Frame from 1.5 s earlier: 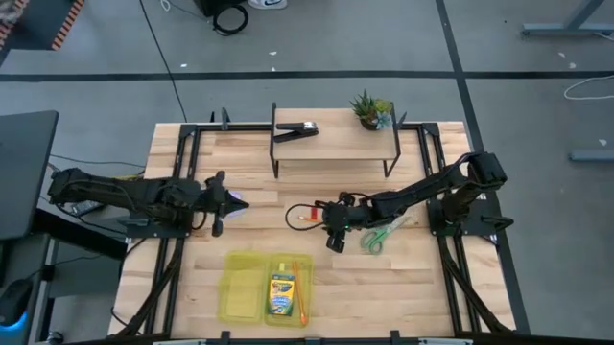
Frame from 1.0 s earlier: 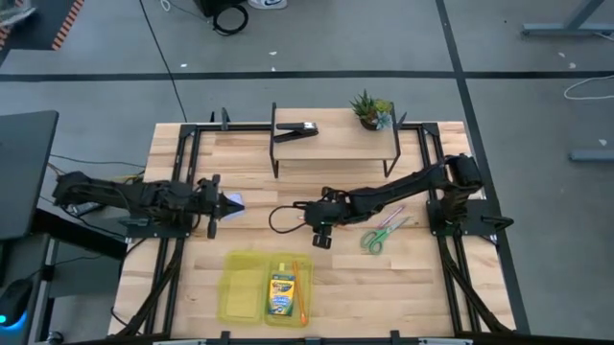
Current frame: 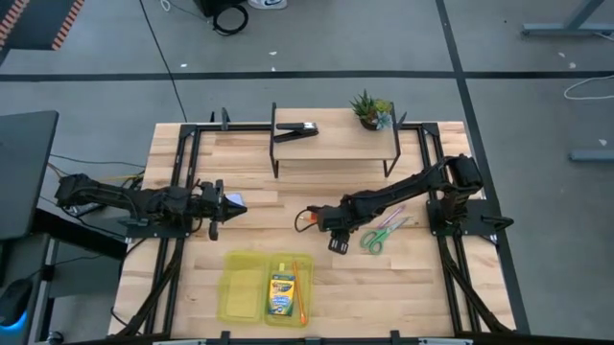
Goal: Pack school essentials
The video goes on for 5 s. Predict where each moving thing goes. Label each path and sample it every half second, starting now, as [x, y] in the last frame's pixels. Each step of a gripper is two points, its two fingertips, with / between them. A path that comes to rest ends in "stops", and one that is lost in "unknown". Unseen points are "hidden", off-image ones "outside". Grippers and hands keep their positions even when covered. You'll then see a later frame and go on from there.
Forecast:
robot's right gripper: [336, 234]/[340, 225] [328, 231]/[330, 222] [324, 231]/[325, 222] [322, 229]/[323, 222] [321, 228]/[321, 223] [323, 228]/[323, 224] [323, 228]/[323, 225] [322, 226]/[322, 224] [323, 227]/[323, 225] [320, 225]/[320, 223] [302, 237]/[303, 235]

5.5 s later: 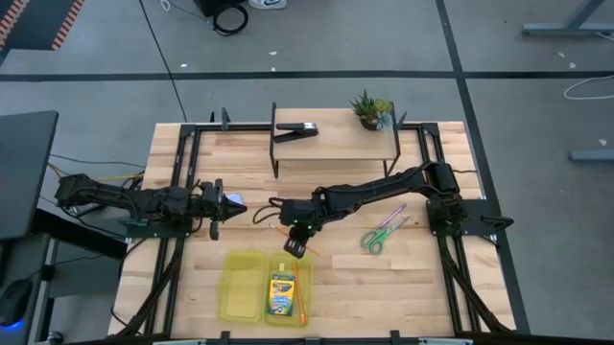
yellow wooden pencil: [296, 240] [288, 247] [286, 259] [287, 273] [291, 287] [297, 291] [298, 291] [296, 289] [293, 288] [292, 286] [295, 282]
robot's right gripper: [291, 242]/[292, 240] [286, 247]/[288, 246] [288, 252]/[290, 251] [287, 266]/[289, 265] [288, 286]/[290, 285] [296, 281]/[298, 280] [297, 282]/[299, 281] [295, 288]/[297, 287] [295, 289]/[297, 287] [288, 285]/[291, 284] [292, 288]/[295, 286]

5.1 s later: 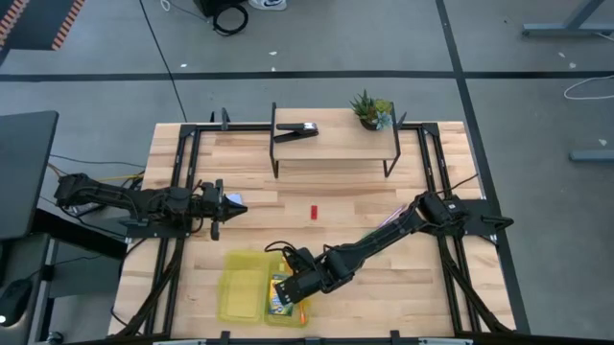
robot's right gripper: [293, 288]/[296, 287] [298, 295]/[301, 293] [296, 294]/[300, 292] [304, 292]/[308, 291] [305, 292]/[308, 291] [302, 297]/[308, 295] [298, 284]/[307, 280] [301, 251]/[306, 246] [304, 218]/[305, 211] [312, 206]/[313, 200] [327, 203]/[329, 196]

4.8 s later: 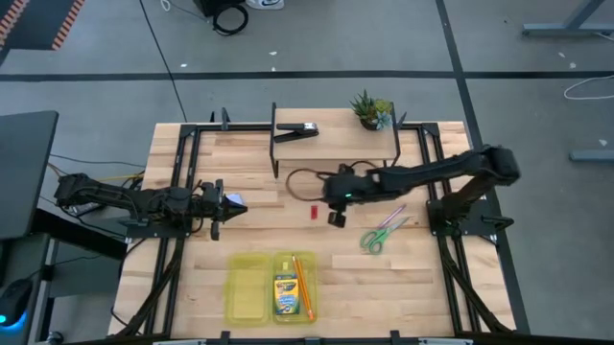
robot's left gripper: [248, 208]/[248, 210] [248, 202]/[248, 204] [250, 197]/[252, 200] [232, 202]/[236, 207] [224, 205]/[227, 215] [232, 198]/[230, 210] [238, 193]/[225, 210] [235, 198]/[215, 212] [242, 200]/[221, 210] [246, 201]/[225, 210] [248, 207]/[226, 215]
robot's right gripper: [322, 201]/[323, 195] [336, 202]/[337, 196] [334, 203]/[336, 197] stops

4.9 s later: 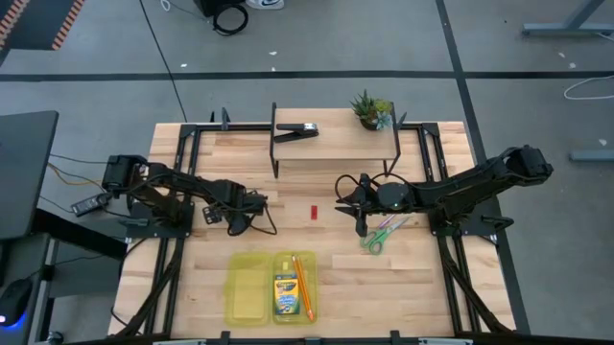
lavender sticky note pad: hidden hidden hidden hidden hidden hidden hidden [277, 250] [298, 268] stops
robot's left gripper: [248, 207]/[226, 214] [249, 209]/[227, 217] [248, 209]/[228, 219] [247, 209]/[228, 219] [245, 209]/[229, 218] [244, 210]/[229, 219] [261, 212]/[246, 220] [288, 246]/[273, 251] [311, 268]/[298, 279] [312, 257]/[312, 275] [303, 268]/[305, 284]

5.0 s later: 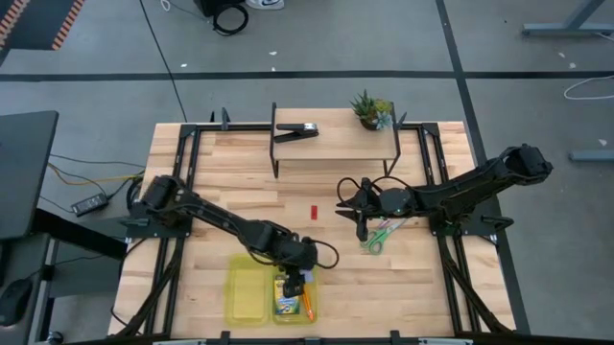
lavender sticky note pad: [300, 272] [294, 269] [293, 269] [292, 270] [290, 272] [288, 275] [286, 274] [286, 274] [287, 273] stops
robot's left gripper: [303, 268]/[305, 284] [297, 259]/[298, 273] [296, 258]/[298, 274] [296, 258]/[296, 276] [293, 260]/[293, 278] [291, 260]/[290, 281] [286, 255]/[285, 279] [288, 252]/[288, 278] [289, 253]/[287, 279] [291, 252]/[290, 278] [295, 251]/[295, 277]
robot's right gripper: [335, 212]/[336, 206] [335, 212]/[336, 206] [335, 212]/[336, 206] [335, 212]/[336, 206] [335, 212]/[336, 206] [335, 212]/[336, 206] [335, 212]/[336, 206] [335, 212]/[336, 206] [334, 217]/[334, 211] [326, 246]/[327, 240] [310, 258]/[310, 252]

